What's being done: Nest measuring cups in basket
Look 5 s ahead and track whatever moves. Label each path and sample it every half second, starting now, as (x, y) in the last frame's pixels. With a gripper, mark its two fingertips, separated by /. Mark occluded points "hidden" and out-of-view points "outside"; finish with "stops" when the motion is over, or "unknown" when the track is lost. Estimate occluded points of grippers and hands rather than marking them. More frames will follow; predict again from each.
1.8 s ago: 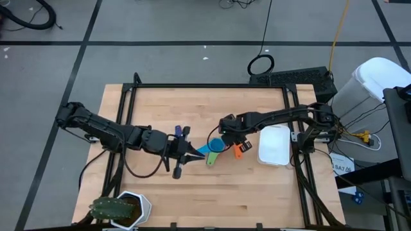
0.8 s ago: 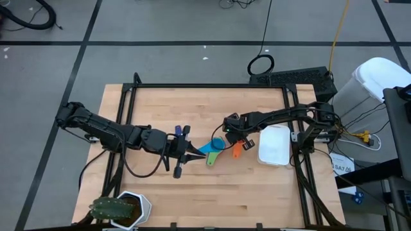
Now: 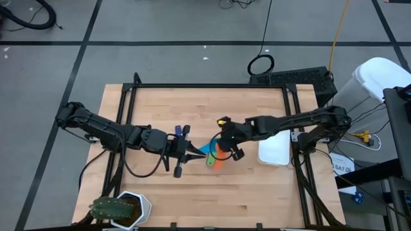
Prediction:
orange measuring cup: (221, 155) (214, 150) stops
robot's left gripper: (206, 155)/(206, 157) (206, 157)/(205, 159) (206, 156)/(206, 158) (206, 156)/(206, 158) (206, 157)/(206, 158) (205, 159)/(204, 161) (192, 140)/(192, 142) (176, 148)/(176, 150) (176, 149)/(175, 150) (175, 147)/(173, 150) (180, 142)/(176, 149)
robot's right gripper: (217, 141)/(217, 141) (215, 139)/(215, 139) (218, 135)/(218, 135) (216, 139)/(216, 139) (216, 140)/(216, 138) (213, 142)/(213, 135) (218, 136)/(218, 128) (226, 130)/(226, 121) (238, 136)/(238, 127) (244, 138)/(244, 130) (243, 138)/(243, 130)

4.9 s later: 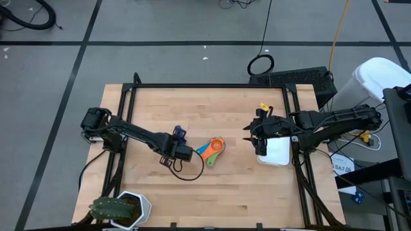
robot's left gripper: (179, 142)/(176, 149) (177, 144)/(175, 150) (178, 143)/(177, 147) (183, 143)/(183, 144) (192, 139)/(192, 139) (196, 137)/(196, 137) (208, 132)/(208, 133) (207, 135)/(207, 135) (209, 140)/(209, 141) (215, 140)/(215, 140) (215, 144)/(215, 144)
robot's right gripper: (243, 138)/(243, 130) (242, 138)/(243, 130) (242, 138)/(242, 130) (240, 138)/(241, 129) (240, 138)/(241, 129) (240, 140)/(241, 131) (237, 141)/(238, 133) (237, 141)/(237, 133) (239, 142)/(239, 134) (250, 139)/(250, 131) (260, 129)/(261, 120)

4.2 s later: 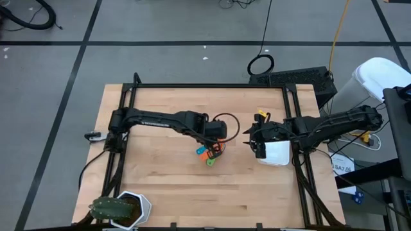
robot's left gripper: (214, 141)/(214, 141) (215, 142)/(215, 143) (215, 146)/(215, 147) (215, 146)/(216, 146) (219, 145)/(220, 146) (218, 144)/(220, 148) (212, 120)/(214, 125) (204, 125)/(205, 130) (203, 133)/(204, 137) (200, 144)/(201, 148) (206, 146)/(206, 150)
robot's right gripper: (242, 142)/(242, 134) (254, 135)/(255, 126) (260, 128)/(262, 120) (260, 129)/(262, 120) (260, 130)/(262, 122) (260, 130)/(262, 122) (261, 132)/(262, 124) (261, 134)/(262, 126) (260, 134)/(261, 126) stops

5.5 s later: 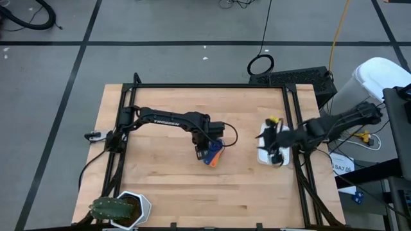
robot's right gripper: (257, 147)/(256, 138) (241, 161)/(239, 154) (236, 161)/(236, 161) (230, 167)/(230, 167) (225, 165)/(225, 165) (218, 164)/(218, 164) (214, 163)/(214, 163) (213, 161)/(213, 161) (211, 162)/(211, 162) (213, 161)/(213, 161) (210, 161)/(210, 161)

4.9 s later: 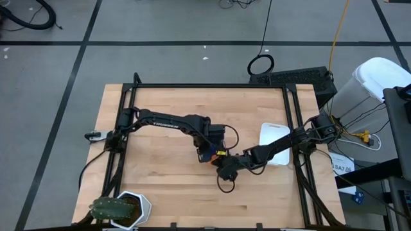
robot's left gripper: (204, 149)/(205, 153) (204, 148)/(205, 153) (204, 139)/(205, 144) (206, 140)/(208, 145) (207, 139)/(209, 144) (213, 142)/(215, 147) (208, 141)/(211, 146) (210, 141)/(216, 148) (228, 142)/(235, 152) (217, 140)/(224, 145) (212, 143)/(218, 147)
robot's right gripper: (210, 161)/(210, 161) (212, 159)/(212, 159) (213, 160)/(213, 160) (235, 150)/(235, 147) (269, 122)/(269, 122) (280, 120)/(280, 120) (287, 117)/(287, 117) stops

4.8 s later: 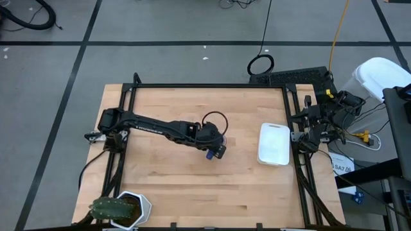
robot's left gripper: (214, 143)/(220, 146) (210, 145)/(216, 149) (213, 147)/(219, 152) (210, 145)/(216, 150) (210, 148)/(216, 154) (208, 146)/(218, 155) (209, 148)/(220, 158) (205, 145)/(216, 156) (207, 143)/(217, 154) (207, 143)/(216, 154) (210, 148)/(213, 153)

